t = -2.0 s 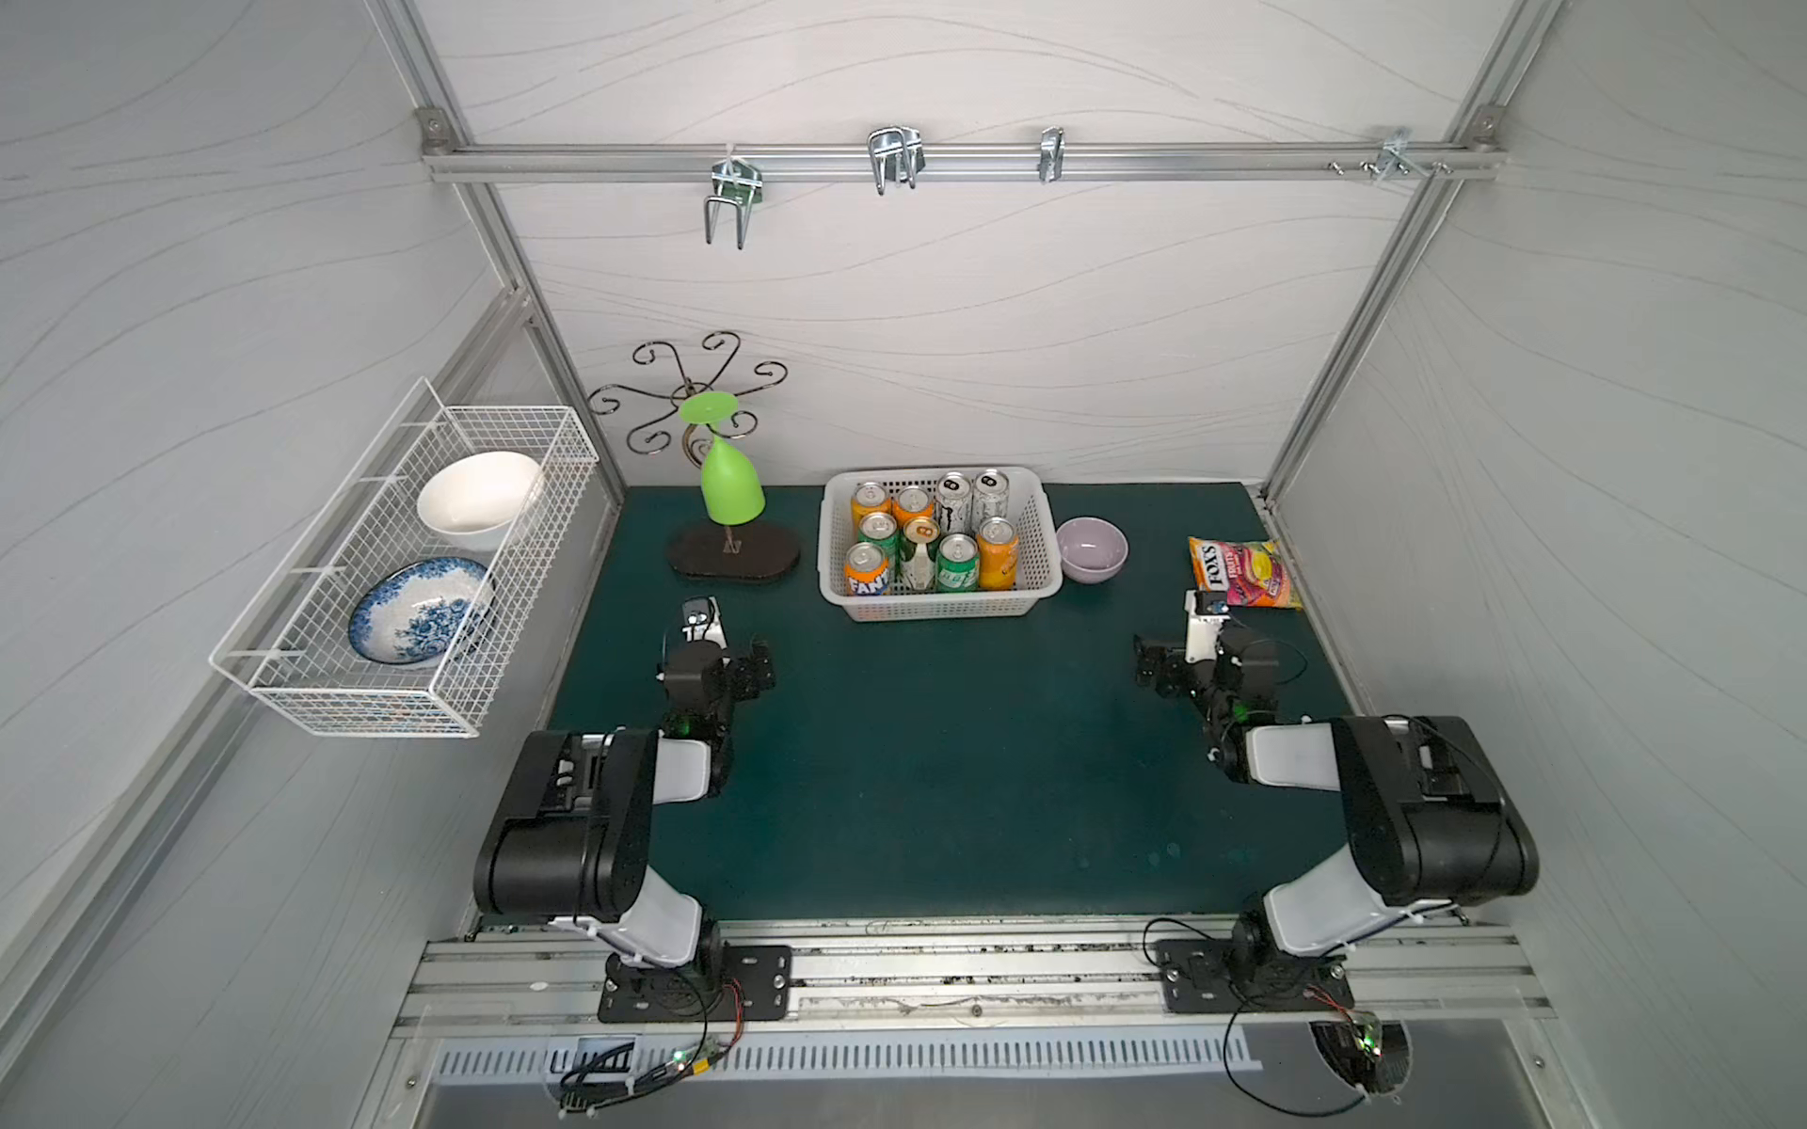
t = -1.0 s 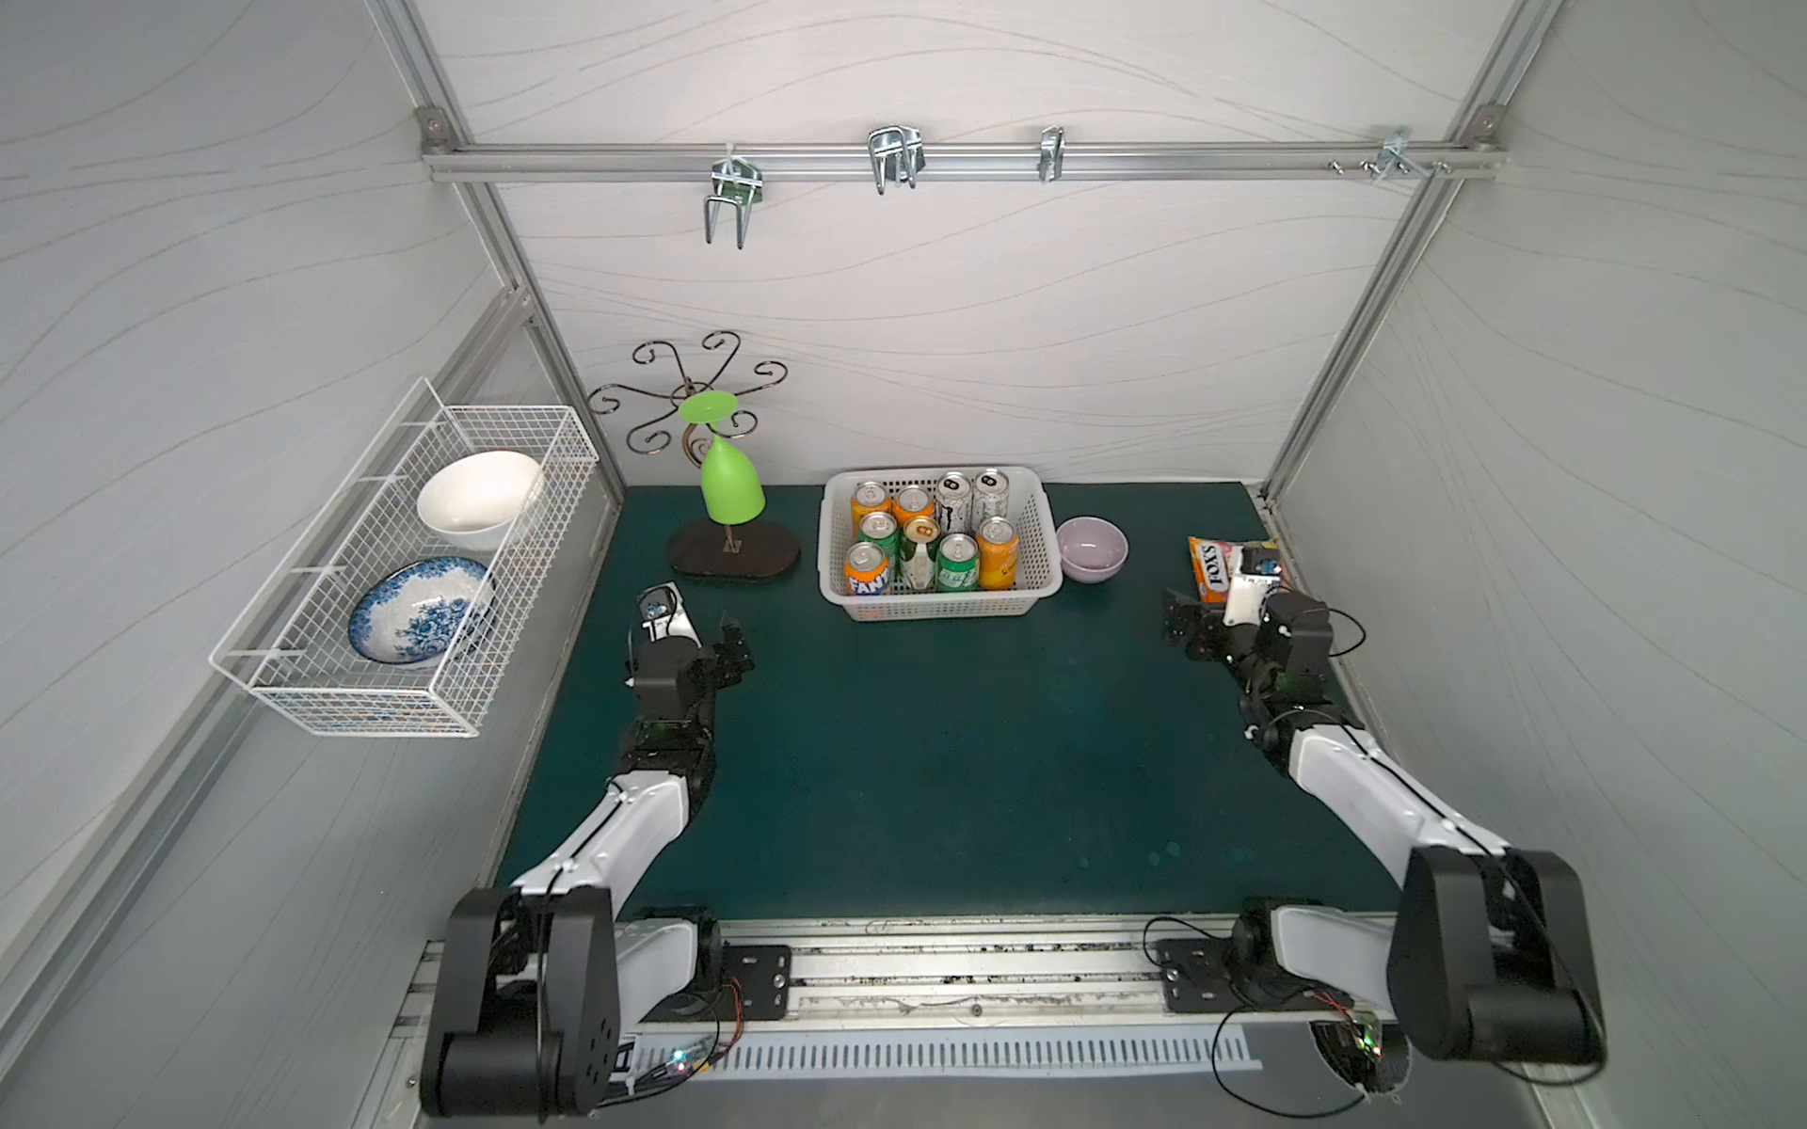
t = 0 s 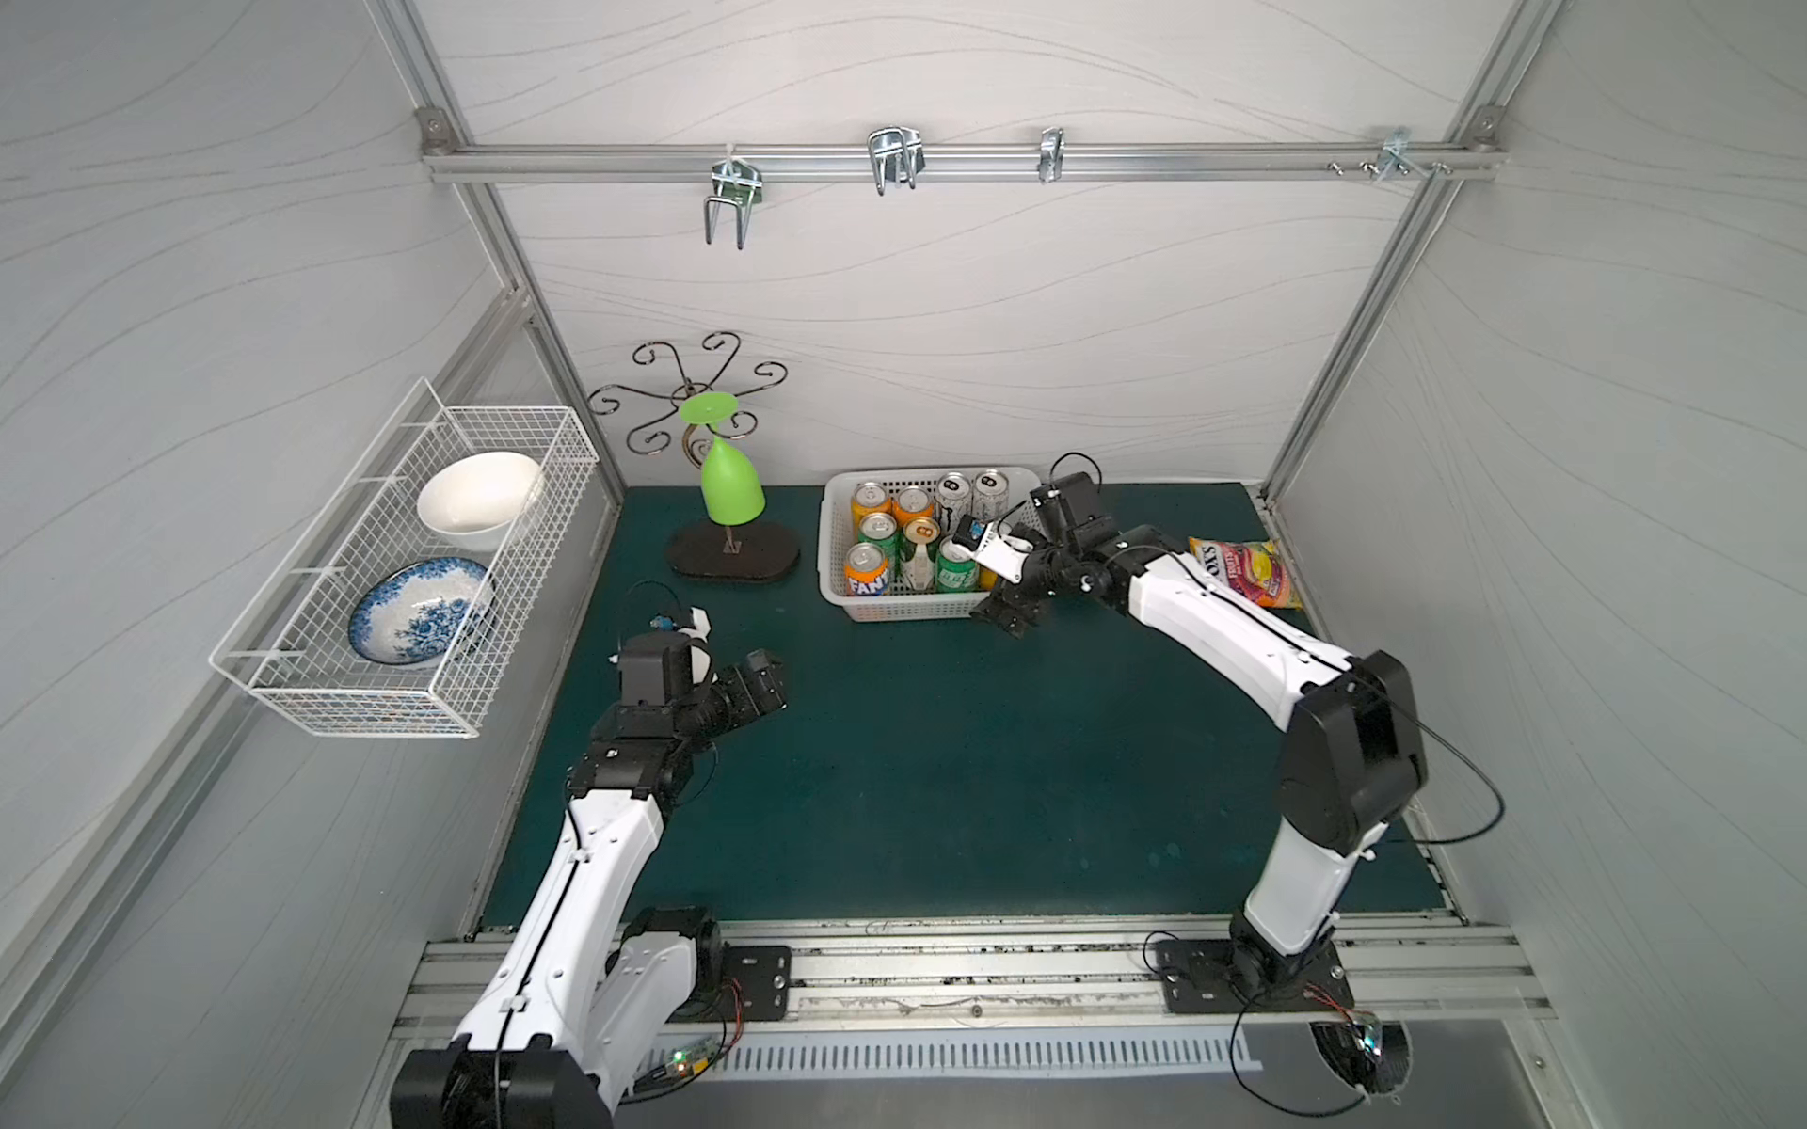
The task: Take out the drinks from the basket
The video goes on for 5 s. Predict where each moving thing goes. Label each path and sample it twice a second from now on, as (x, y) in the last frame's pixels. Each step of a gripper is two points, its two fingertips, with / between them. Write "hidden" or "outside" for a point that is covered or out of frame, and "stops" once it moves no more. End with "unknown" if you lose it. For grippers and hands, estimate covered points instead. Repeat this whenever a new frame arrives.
white plastic basket: (937, 542) (937, 542) (937, 542) (935, 542) (935, 545) (948, 563) (956, 585) (963, 598) stops
yellow-orange soda can: (997, 553) hidden hidden hidden hidden hidden hidden hidden hidden (1025, 618) (1025, 618)
orange Fanta can: (864, 570) (864, 570) (864, 570) (861, 570) (861, 570) (872, 591) (879, 614) (884, 629) stops
green Sprite can: (957, 562) (957, 562) (957, 562) (954, 562) (954, 564) (967, 586) (976, 608) (982, 624) stops
green Sprite can: (878, 539) (878, 539) (878, 539) (878, 539) (878, 539) (889, 560) (896, 583) (898, 598) stops
robot's left gripper: (727, 689)/(786, 666) (735, 694)/(793, 671) (738, 697)/(795, 673) (741, 699)/(797, 674) (741, 699)/(797, 674) (741, 699)/(797, 673) (741, 698)/(796, 673) (742, 701)/(797, 674) (743, 690)/(797, 665) (747, 651)/(804, 630) (750, 656)/(807, 636)
robot's right gripper: (974, 612)/(994, 558) (958, 618)/(963, 580) (950, 620)/(953, 595) (948, 611)/(948, 602) (946, 613)/(946, 605) (957, 636)/(957, 629) (968, 665)/(968, 658) (970, 692)/(969, 659) (1000, 628)/(1025, 566) (1040, 600)/(1084, 560) (1033, 622)/(1071, 584)

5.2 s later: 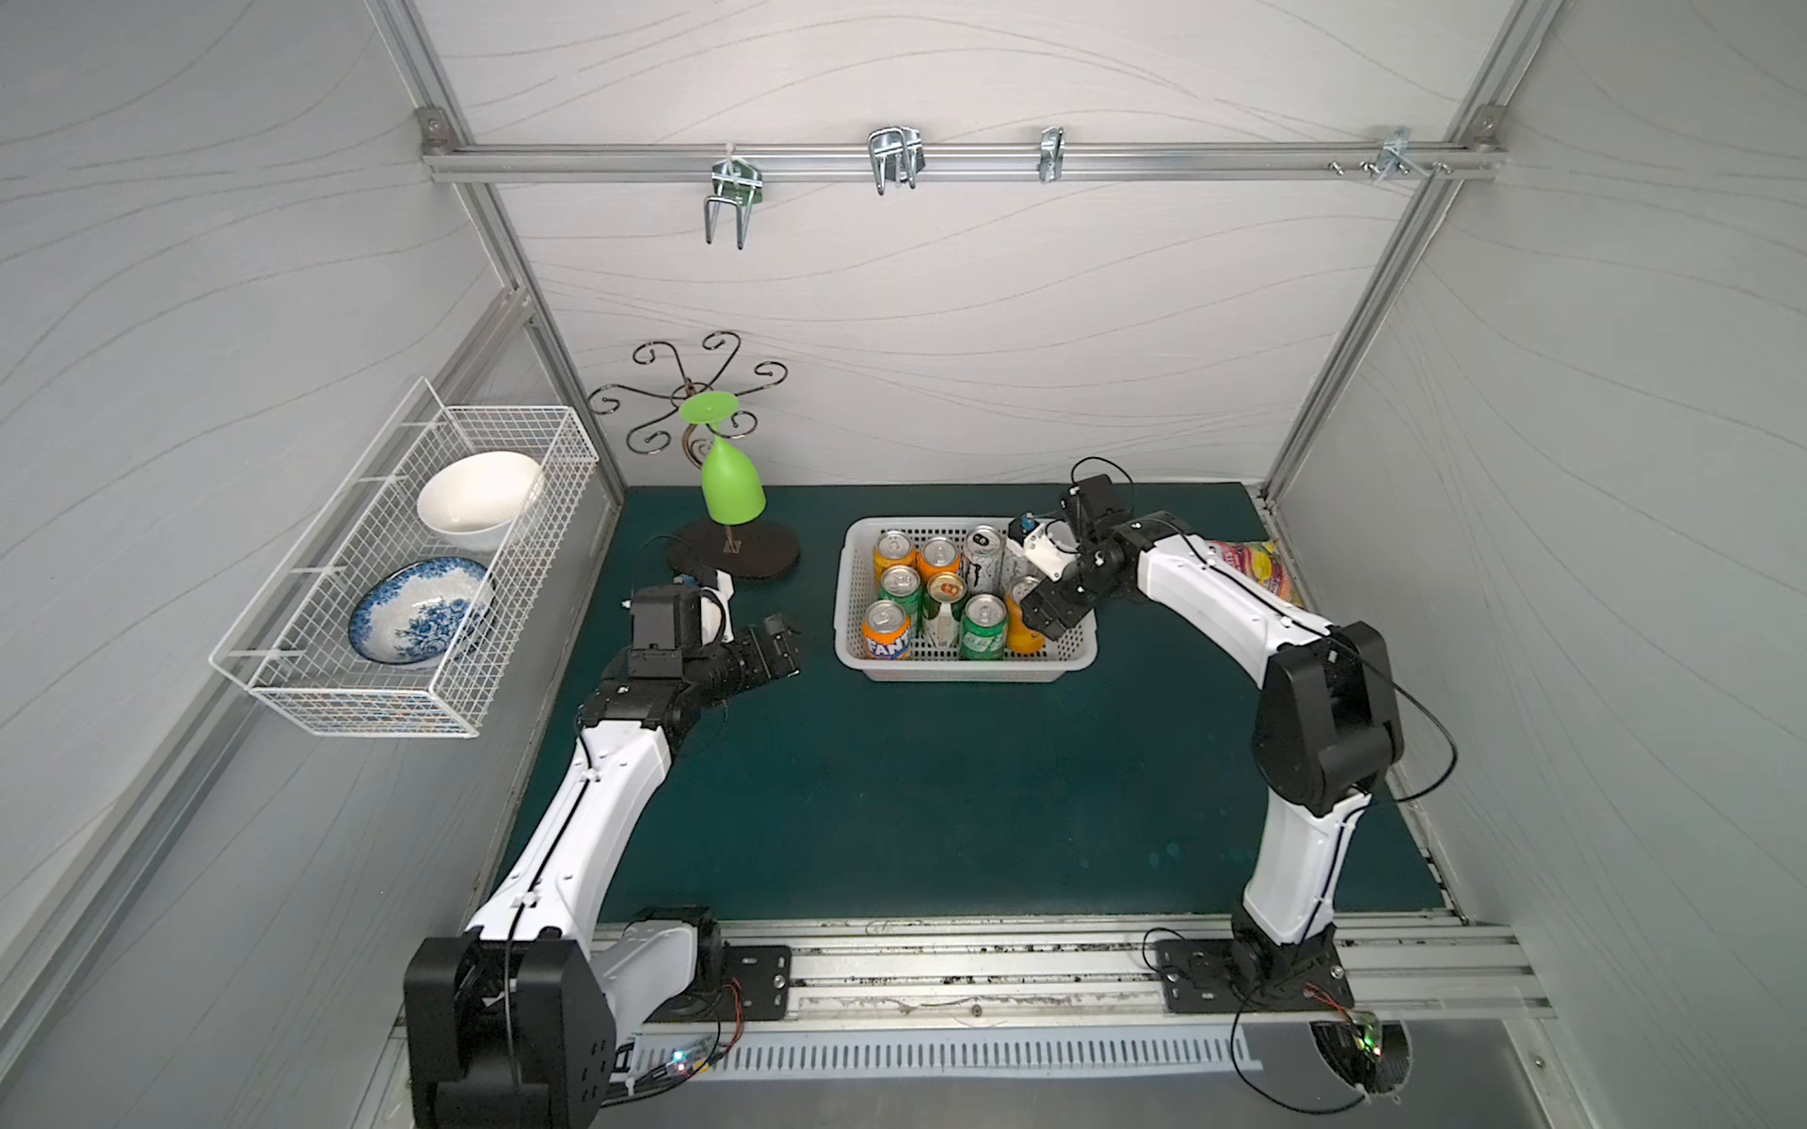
yellow-orange soda can: (1025, 618) (1025, 618) (1025, 618) (1046, 591) (1067, 564) (1097, 626) (1100, 686) (1084, 711) stops
robot's right gripper: (1028, 622)/(1064, 585) (1009, 622)/(1037, 587) (1008, 619)/(1032, 591) (1020, 590)/(1048, 561) (1053, 556)/(1089, 527) (1088, 623)/(1126, 594) (1085, 673)/(1124, 651) (1068, 703)/(1107, 682) (1072, 708)/(1113, 691) (1070, 704)/(1113, 688) (1057, 687)/(1117, 662)

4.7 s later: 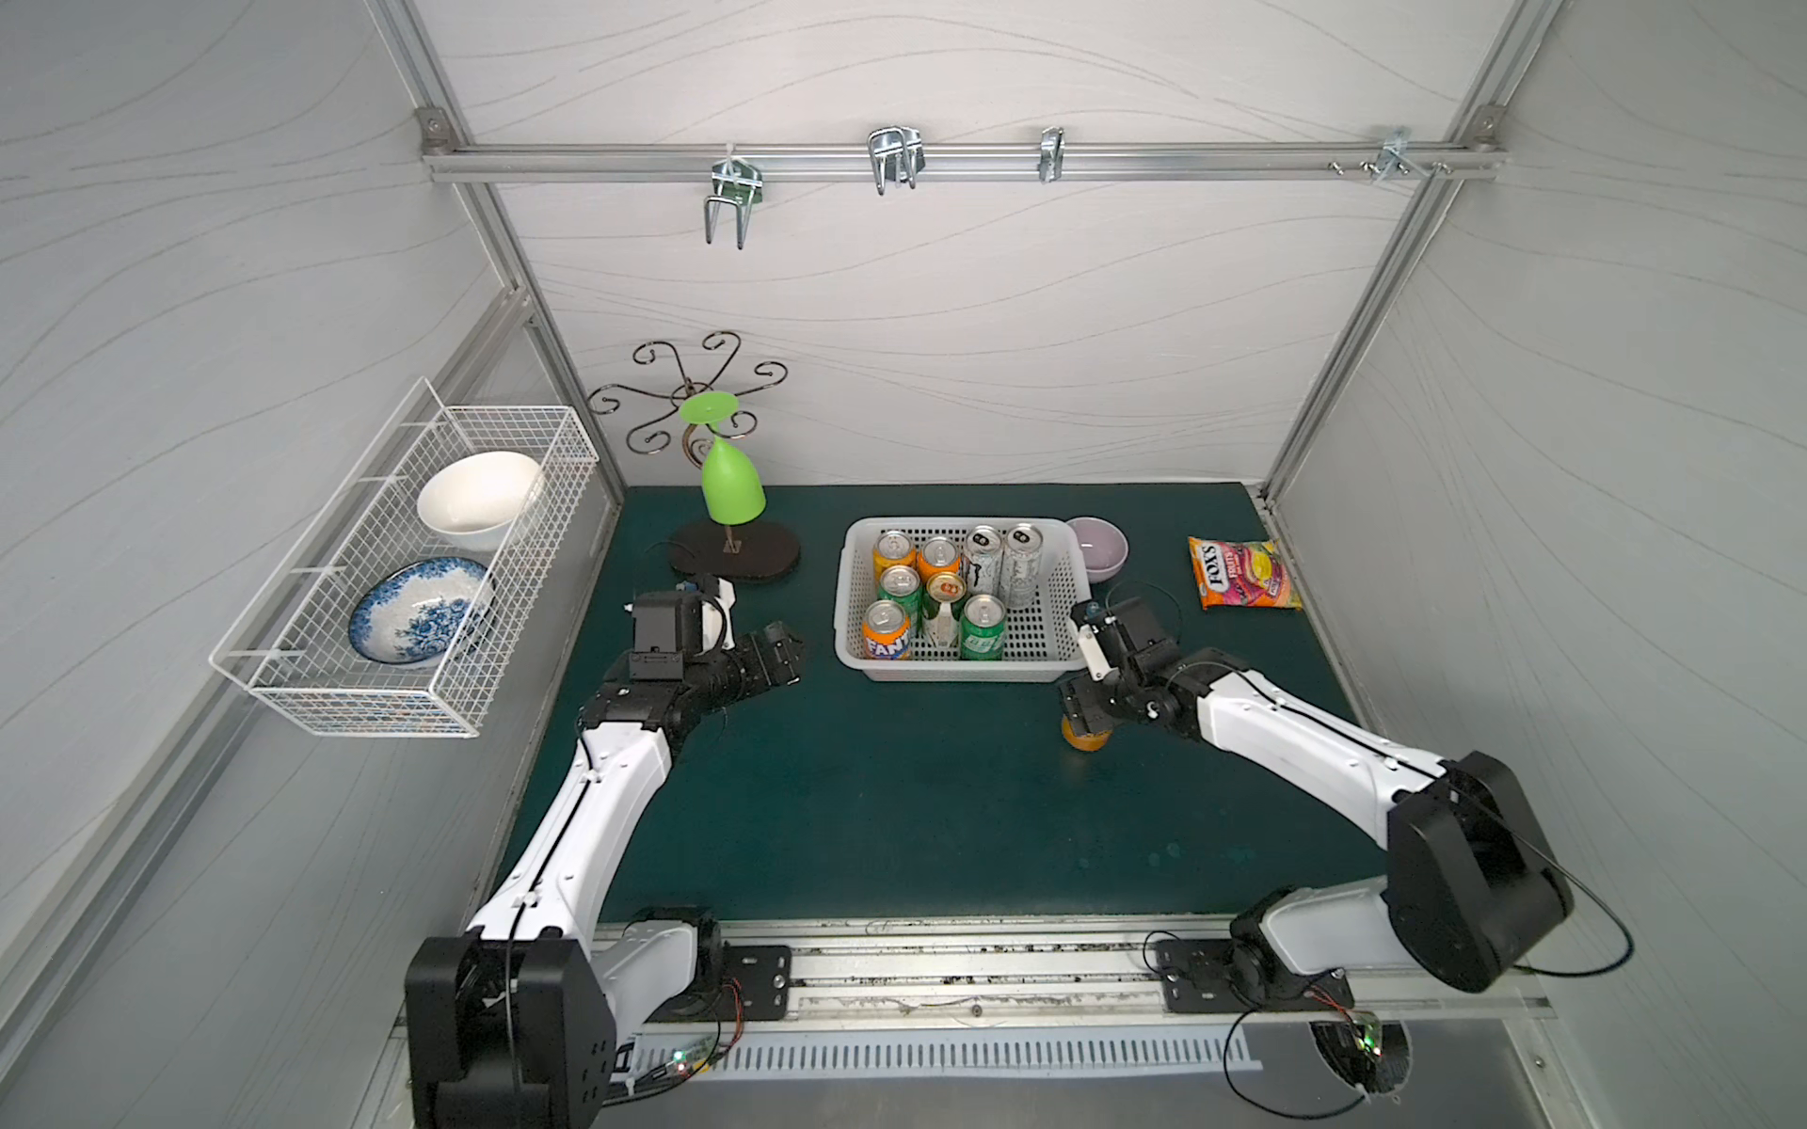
orange Fanta can: (884, 629) (884, 629) (884, 629) (884, 629) (884, 629) (884, 629) (884, 629) (885, 629) (884, 625) (863, 610) (797, 661)
robot's left gripper: (751, 667)/(808, 646) (757, 669)/(813, 649) (809, 611)/(875, 613) (845, 599)/(910, 616) (857, 609)/(917, 628) (869, 624)/(922, 642) (873, 631)/(915, 646) (874, 630)/(915, 645) (867, 608)/(910, 625) (837, 588)/(885, 607) (762, 647)/(814, 661)
robot's right gripper: (1066, 701)/(1114, 683) (1068, 672)/(1130, 646) (1114, 669)/(1182, 646) (1128, 687)/(1197, 665) stops

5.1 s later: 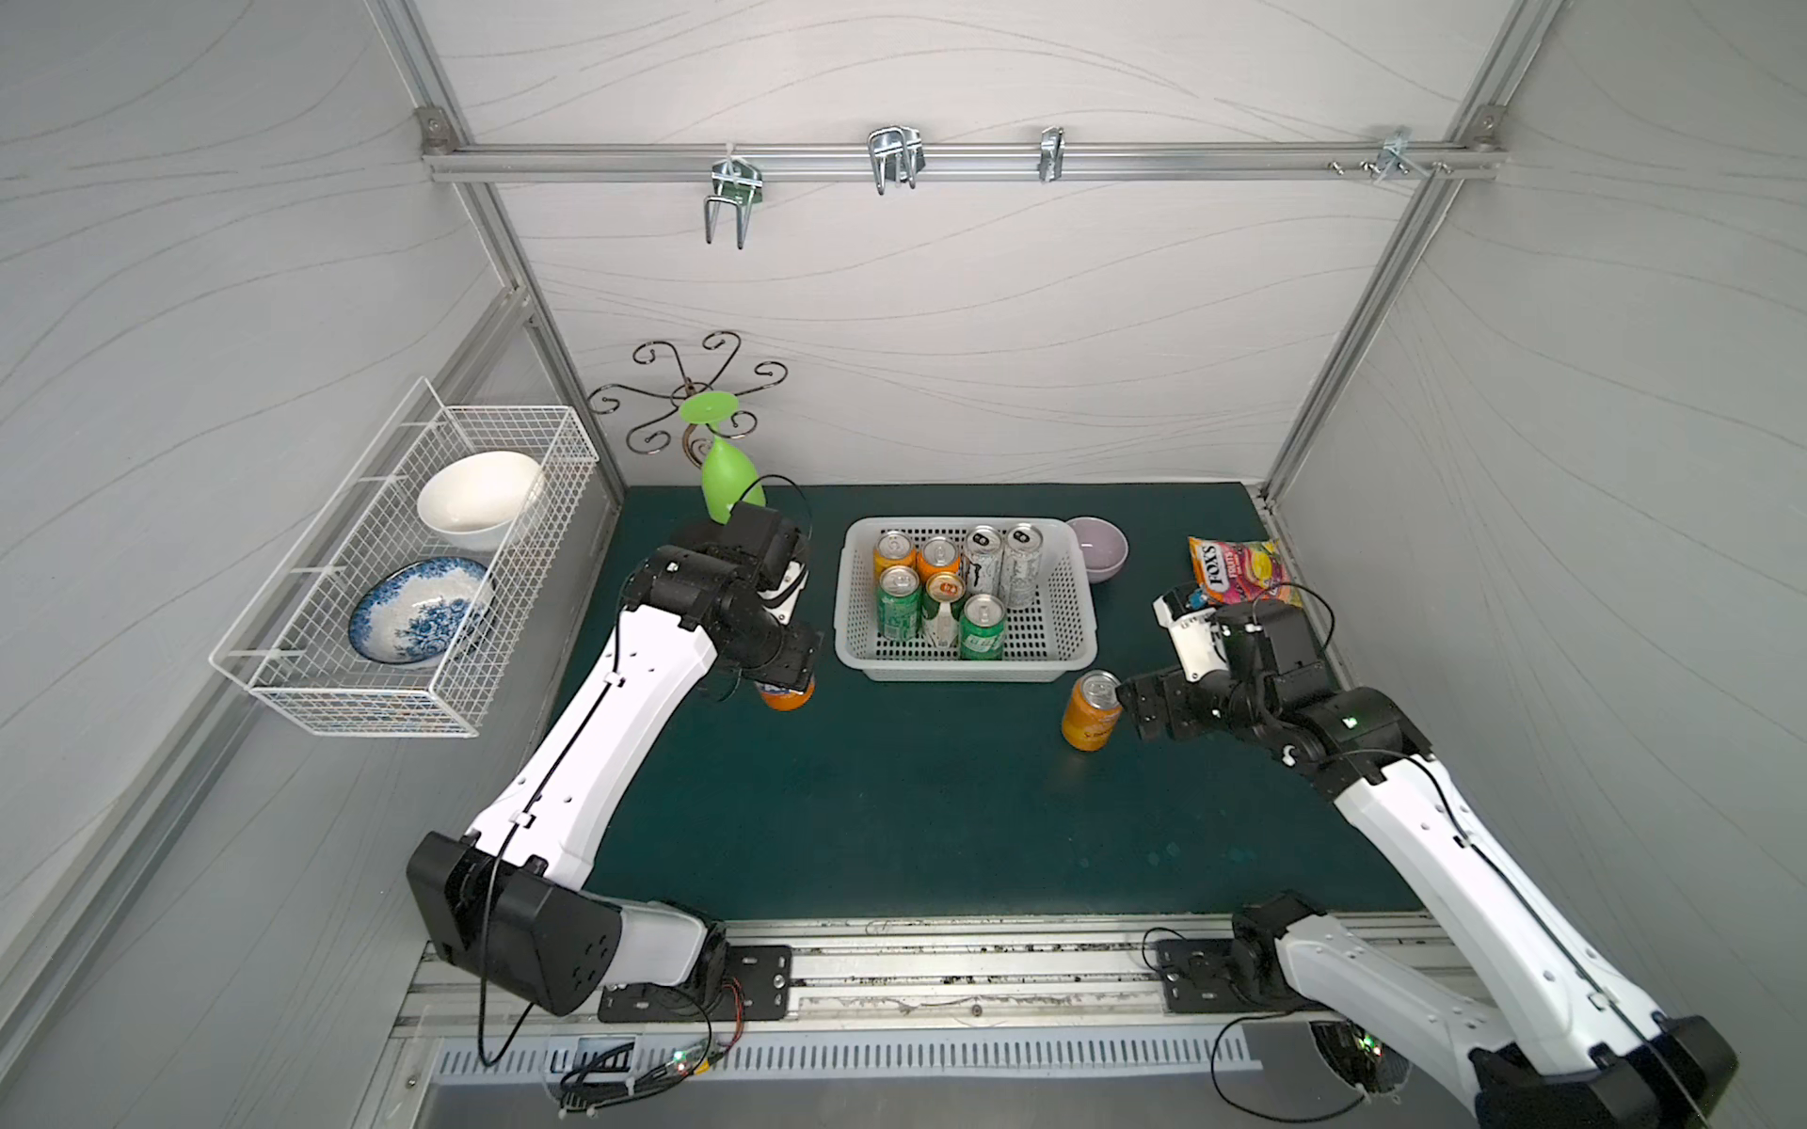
orange Fanta can: (782, 675) (797, 695) (809, 701) stops
robot's left gripper: (757, 660)/(809, 674) (770, 677)/(820, 687) (787, 680)/(835, 688) (789, 700)/(835, 707) (792, 700)/(838, 707) (788, 699)/(843, 707) (750, 650)/(821, 658) (681, 657)/(757, 643) stops
robot's right gripper: (1122, 691)/(1189, 669) (1122, 691)/(1189, 669) (1122, 688)/(1189, 665) (1121, 688)/(1189, 666) (1122, 688)/(1189, 666) (1126, 687)/(1194, 665) (1113, 661)/(1178, 638) (1053, 630)/(1113, 602) (992, 621)/(1049, 592) (966, 616)/(1021, 588) (961, 637)/(1009, 611)

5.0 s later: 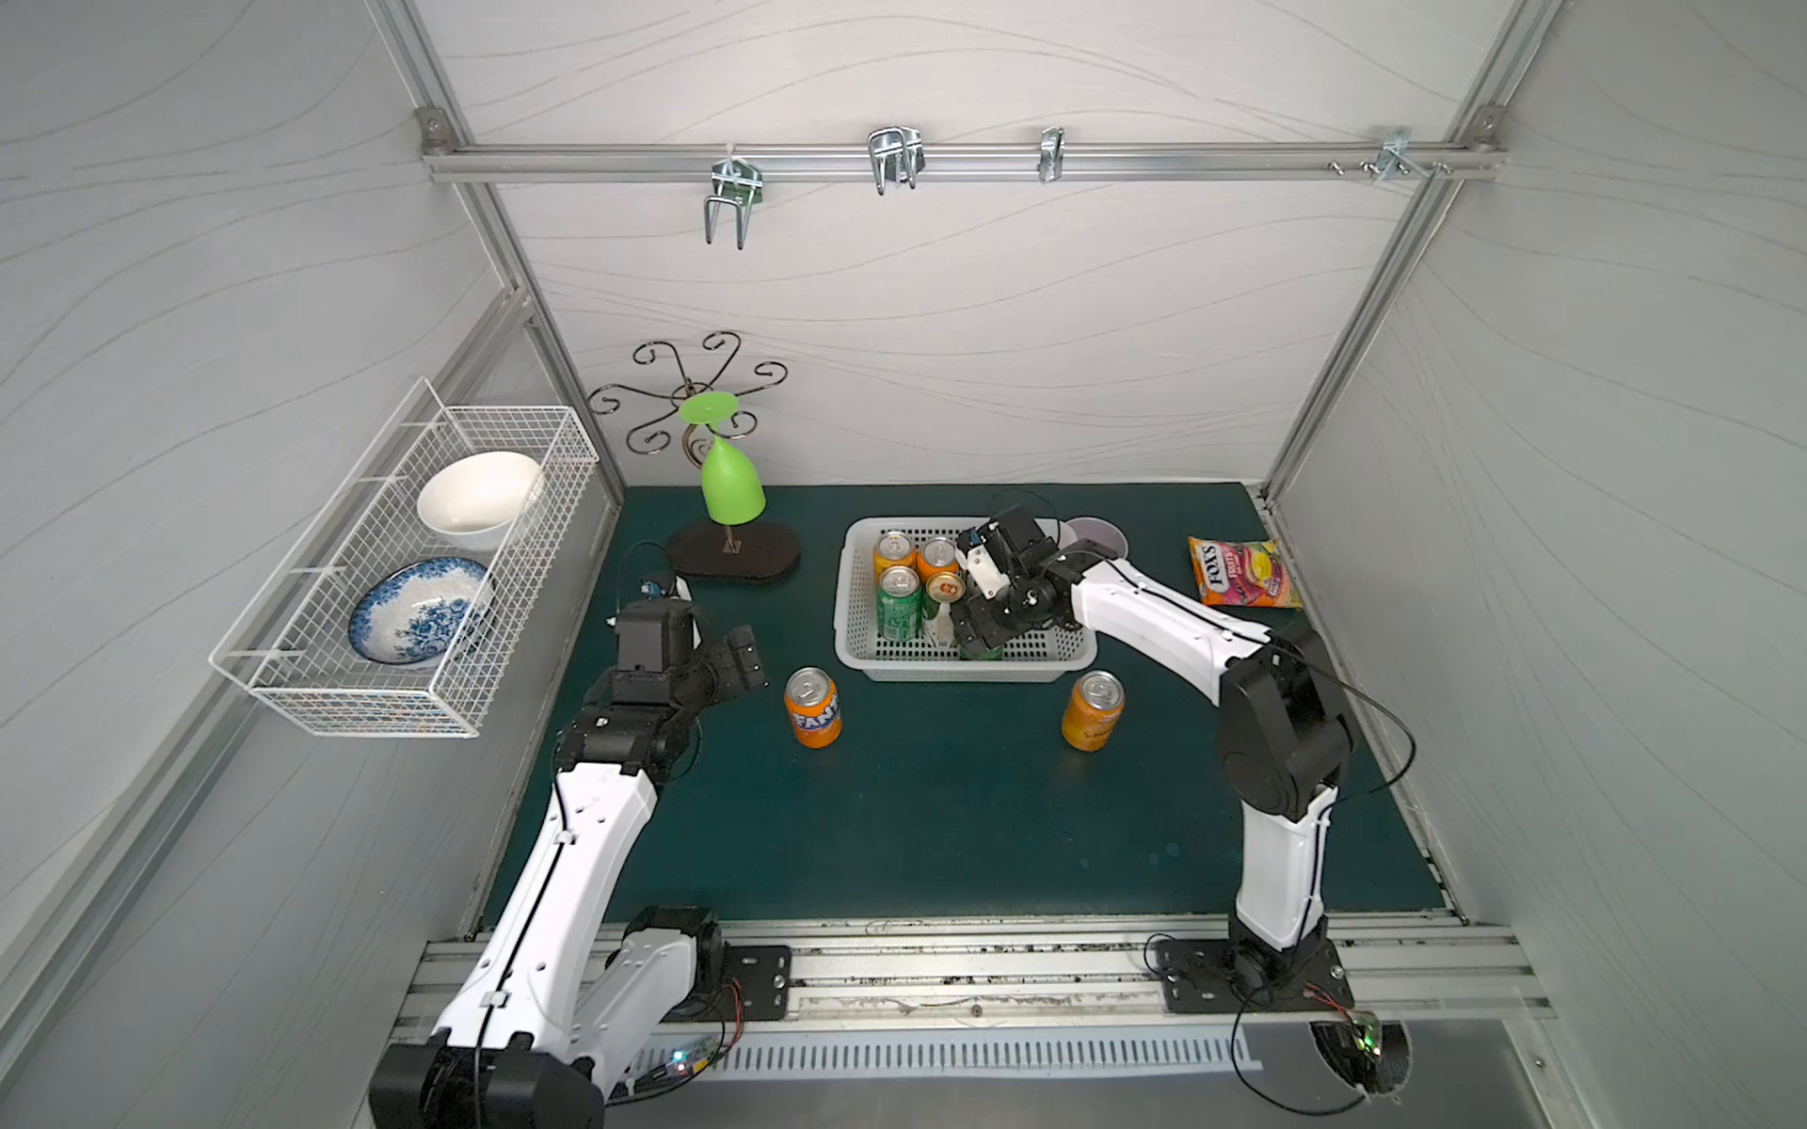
green Sprite can: (982, 627) (982, 627) (985, 624) (995, 612) (973, 617) (909, 657) (881, 690) (872, 705) stops
robot's right gripper: (961, 637)/(1009, 611) (967, 637)/(1004, 617) (971, 639)/(1008, 618) (984, 617)/(1022, 593) (966, 615)/(1004, 584) (891, 668)/(924, 628) (864, 696)/(895, 656) (856, 710)/(886, 672) (864, 721)/(894, 685) stops

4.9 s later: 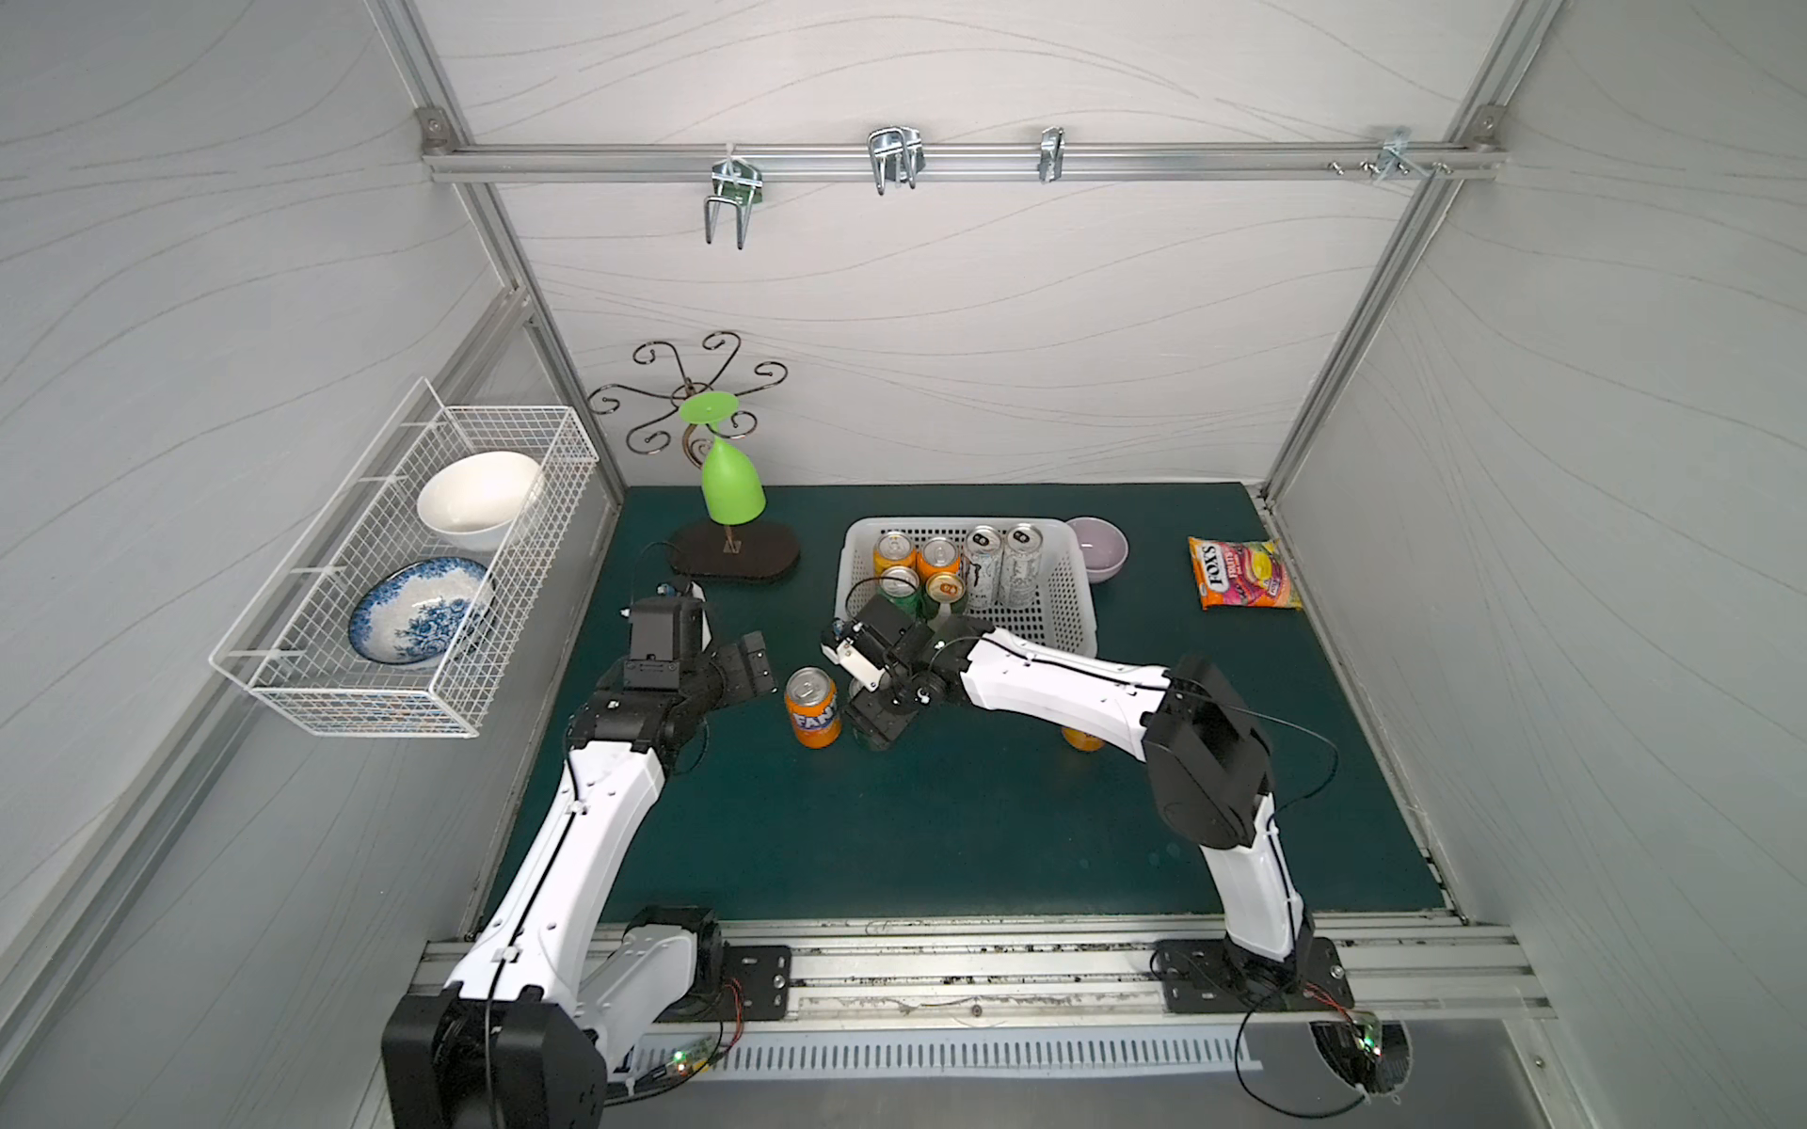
robot's left gripper: (693, 673)/(763, 654) (693, 673)/(763, 655) (693, 673)/(764, 655) (695, 673)/(764, 655) (703, 672)/(772, 655) (729, 629)/(795, 617) (805, 599)/(868, 605) (842, 597)/(901, 615) (860, 588)/(911, 606) (872, 596)/(915, 611) (881, 601)/(923, 616)
robot's right gripper: (862, 720)/(893, 685) (863, 720)/(893, 685) (860, 719)/(900, 672) (867, 691)/(913, 637) (960, 662)/(1016, 617) (1037, 646)/(1099, 616) (1060, 637)/(1124, 613) (1068, 639)/(1132, 615) (1077, 646)/(1142, 623) stops

